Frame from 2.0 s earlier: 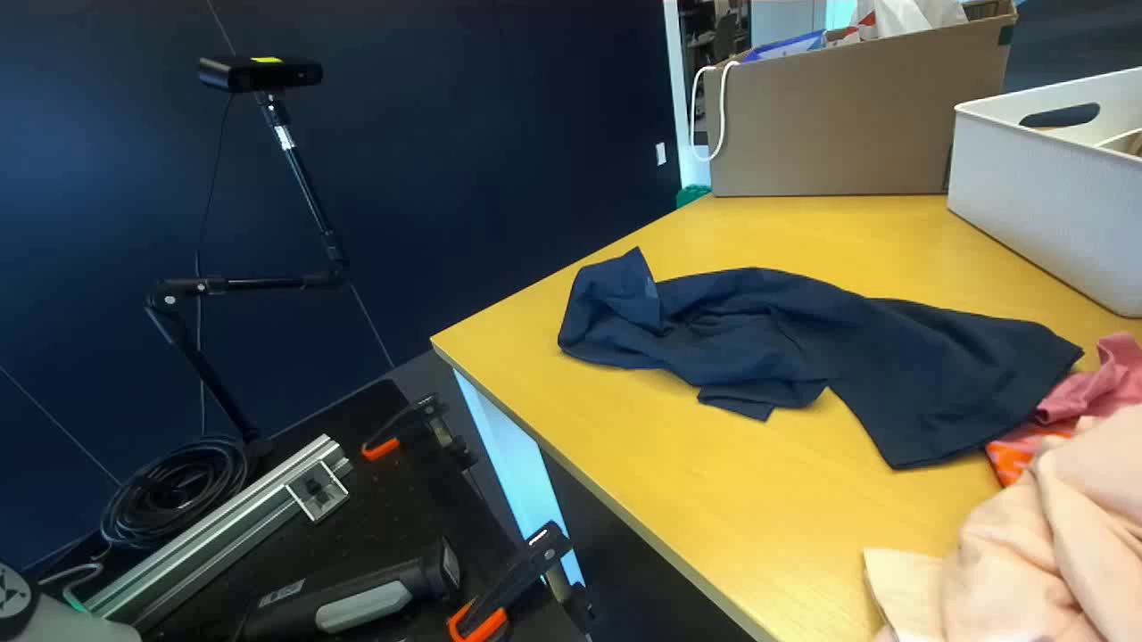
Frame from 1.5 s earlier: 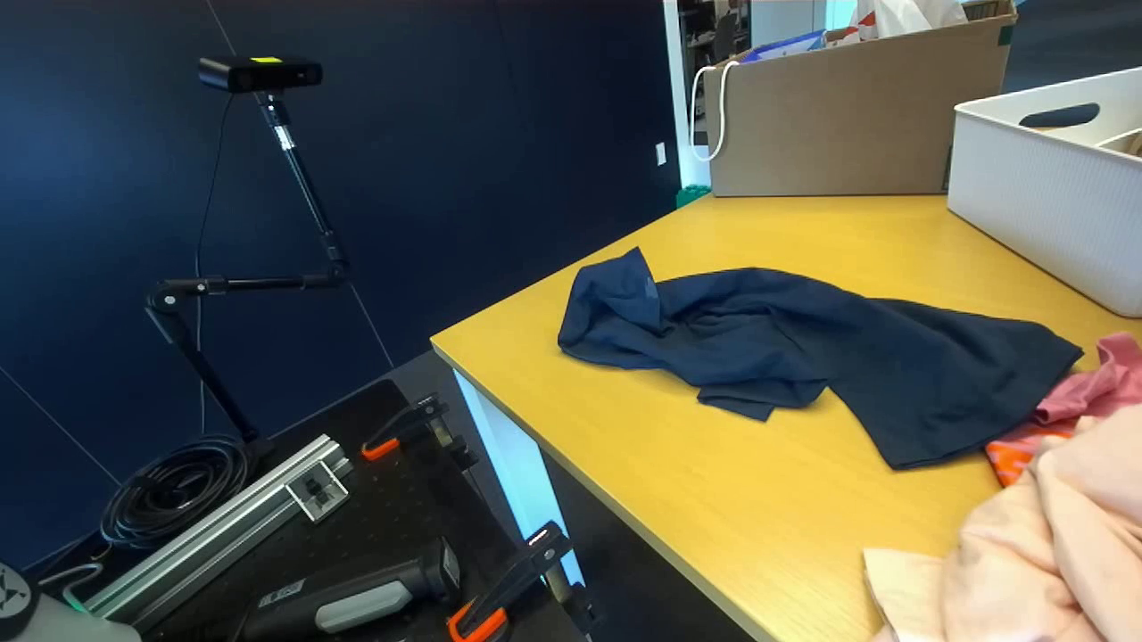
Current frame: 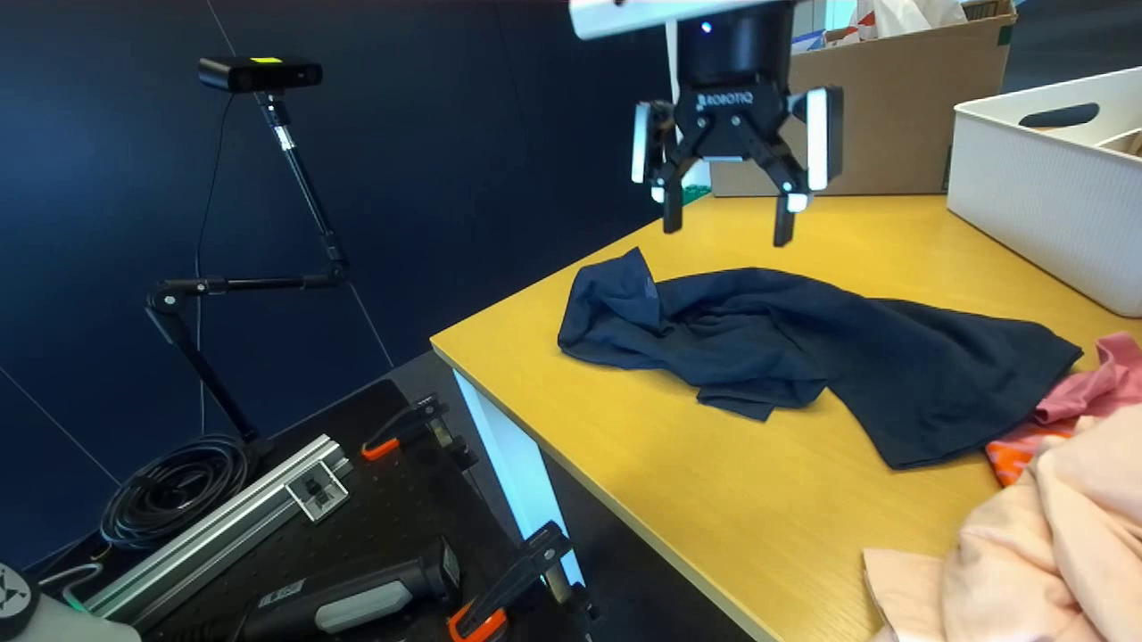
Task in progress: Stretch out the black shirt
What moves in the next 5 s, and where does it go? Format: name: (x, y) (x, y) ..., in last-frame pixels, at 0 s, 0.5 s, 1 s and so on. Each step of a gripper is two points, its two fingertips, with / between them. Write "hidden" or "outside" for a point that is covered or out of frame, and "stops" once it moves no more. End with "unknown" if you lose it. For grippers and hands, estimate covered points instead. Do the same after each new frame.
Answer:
black shirt: (821, 353) (821, 353) (821, 353) (821, 353) (821, 353) (809, 345) (783, 330) (765, 330) (742, 341) (733, 350) (724, 358)
gripper: (780, 243)/(678, 232) (854, 362)/(749, 350) (859, 364)/(759, 366) (858, 372)/(765, 378) (824, 386)/(775, 389) (788, 385)/(785, 385) (697, 335)/(695, 335) (638, 277)/(635, 277) (590, 256)/(588, 256) (568, 288)/(558, 286) (581, 276)/(549, 268)

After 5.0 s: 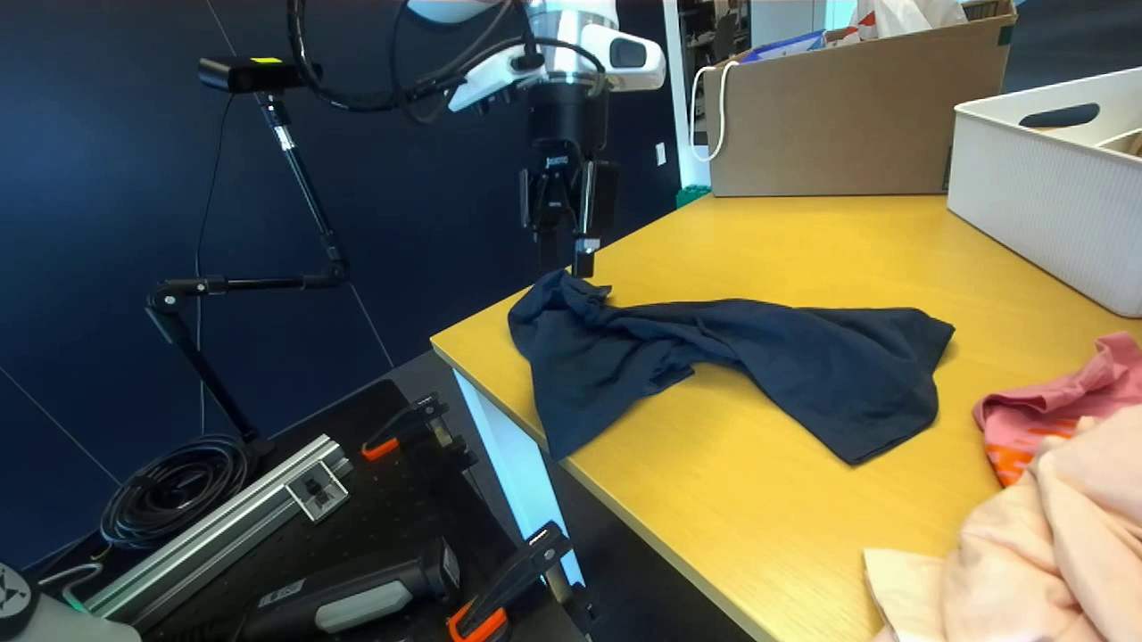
black shirt: (724, 358) (724, 358) (724, 358) (724, 358) (724, 358) (724, 358) (724, 358) (719, 357) (715, 354) (707, 338) (733, 300)
gripper: (581, 276)/(549, 268) (696, 285)/(639, 269) (763, 403)/(694, 372) (846, 396)/(756, 366) (878, 451)/(770, 419) (893, 449)/(782, 430) (881, 452)/(787, 439) (852, 445)/(818, 441) (857, 431)/(839, 429) (882, 304)/(865, 305) (863, 152)/(848, 157)

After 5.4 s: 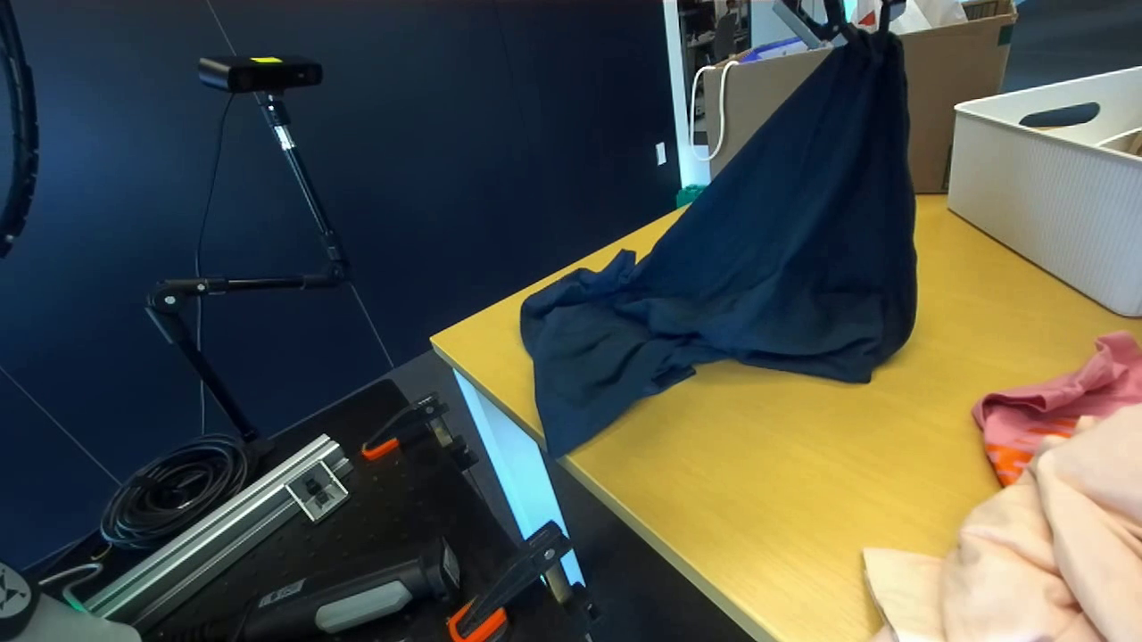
black shirt: (755, 269) (764, 271) (744, 305) (734, 316) (724, 326) (724, 328) (724, 328) (724, 328) (724, 328) (725, 329) (729, 342)
gripper: (891, 52)/(875, 60) (904, 59)/(887, 67) (882, 147)/(868, 151) (825, 188)/(812, 190) (838, 192)/(803, 199) (850, 158)/(775, 171) (838, 172)/(768, 174) (839, 216)/(780, 208) (862, 268)/(801, 252) (848, 370)/(791, 339) (842, 387)/(783, 354)

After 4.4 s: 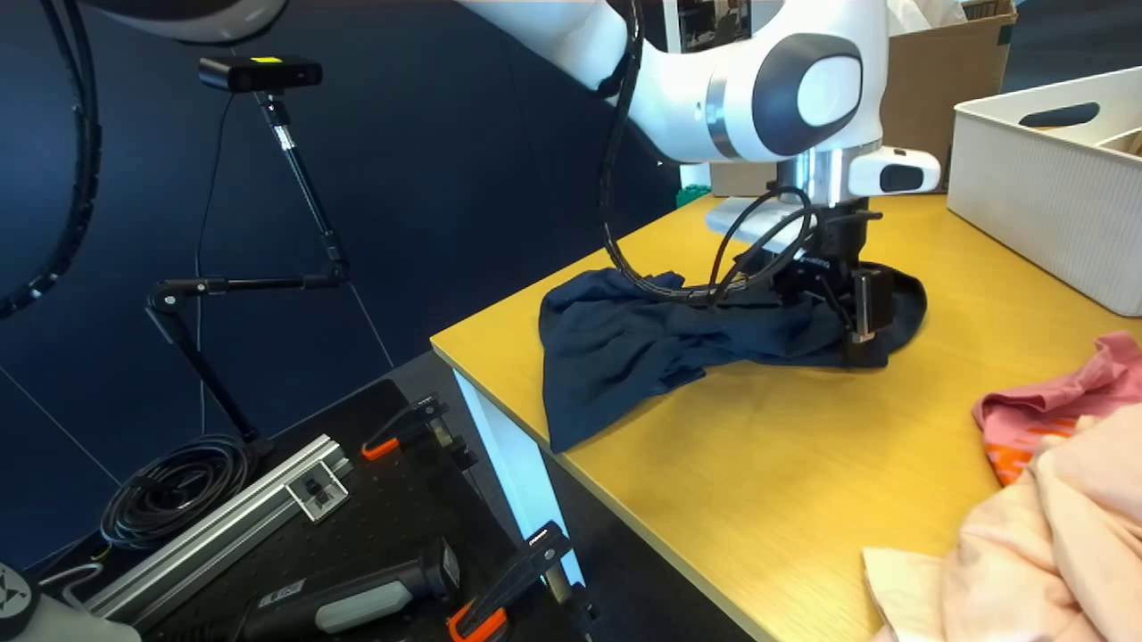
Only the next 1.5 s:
black shirt: (724, 328) (727, 336) (735, 367) (737, 389)
gripper: (851, 358)/(794, 329) (842, 381)/(784, 349) (829, 441)/(769, 396) (824, 449)/(763, 399)

